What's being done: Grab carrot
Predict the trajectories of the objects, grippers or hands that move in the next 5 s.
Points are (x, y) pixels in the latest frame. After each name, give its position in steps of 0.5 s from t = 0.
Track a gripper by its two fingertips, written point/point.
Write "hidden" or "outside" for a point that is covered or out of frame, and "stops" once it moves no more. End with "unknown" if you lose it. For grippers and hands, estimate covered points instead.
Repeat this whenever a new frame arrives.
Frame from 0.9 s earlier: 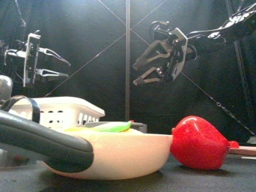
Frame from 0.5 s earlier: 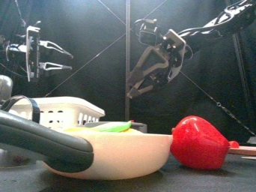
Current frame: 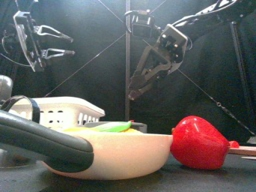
robot's left gripper: (70, 53)/(67, 34) (71, 47)/(63, 25) (65, 45)/(51, 18) (57, 37)/(38, 5) (57, 37)/(38, 5) (63, 48)/(50, 20) stops
robot's right gripper: (132, 80)/(131, 91) (140, 58)/(135, 79) (111, 50)/(117, 86) (47, 3)/(91, 77) (38, 49)/(94, 94) (45, 75)/(103, 111) (50, 93)/(107, 122) (50, 93)/(106, 121) (54, 98)/(102, 121) (54, 118)/(102, 134) (53, 131)/(102, 143)

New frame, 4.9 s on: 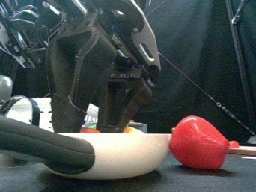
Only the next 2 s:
orange toy carrot: (82, 143) (82, 143) (82, 143) (88, 131) (96, 124)
cream pan with gray handle: (87, 151) (86, 150) (84, 147) (83, 145) (83, 145)
toy corn with green husk: (114, 137) (113, 138) (110, 138) (109, 140) hidden
robot's right gripper: (54, 130)/(103, 143) (55, 132)/(102, 143) (55, 132)/(100, 141) (64, 128)/(103, 137) (79, 109)/(113, 121)

